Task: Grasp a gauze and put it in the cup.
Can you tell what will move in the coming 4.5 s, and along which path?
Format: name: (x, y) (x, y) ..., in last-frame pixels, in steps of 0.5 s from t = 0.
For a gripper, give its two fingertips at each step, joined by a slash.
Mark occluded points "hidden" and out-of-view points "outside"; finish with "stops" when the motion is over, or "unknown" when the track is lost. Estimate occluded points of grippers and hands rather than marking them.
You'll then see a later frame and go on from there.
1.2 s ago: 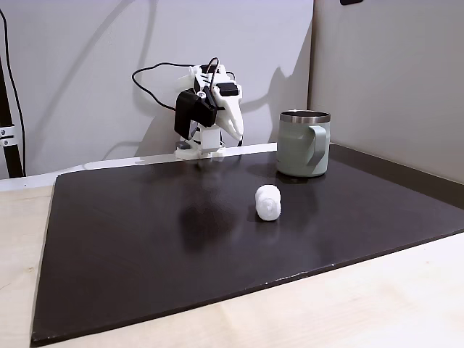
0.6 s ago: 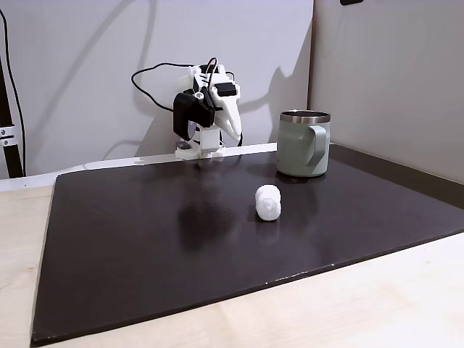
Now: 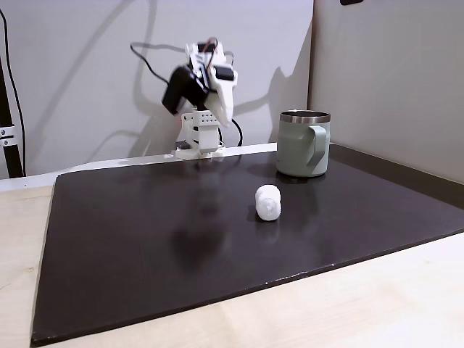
white gauze roll: (268, 202) (268, 202) (268, 202) (268, 202) (267, 202) (262, 187) (270, 110) (284, 75) (293, 86) (303, 95)
white robot gripper: (225, 127)/(229, 125) (215, 123)/(240, 115) (215, 152)/(260, 144) (237, 183)/(290, 176) (250, 203)/(287, 199) (251, 193)/(276, 192) (261, 119)/(282, 119) (272, 82)/(292, 81) (281, 92)/(300, 89) (292, 102)/(310, 100)

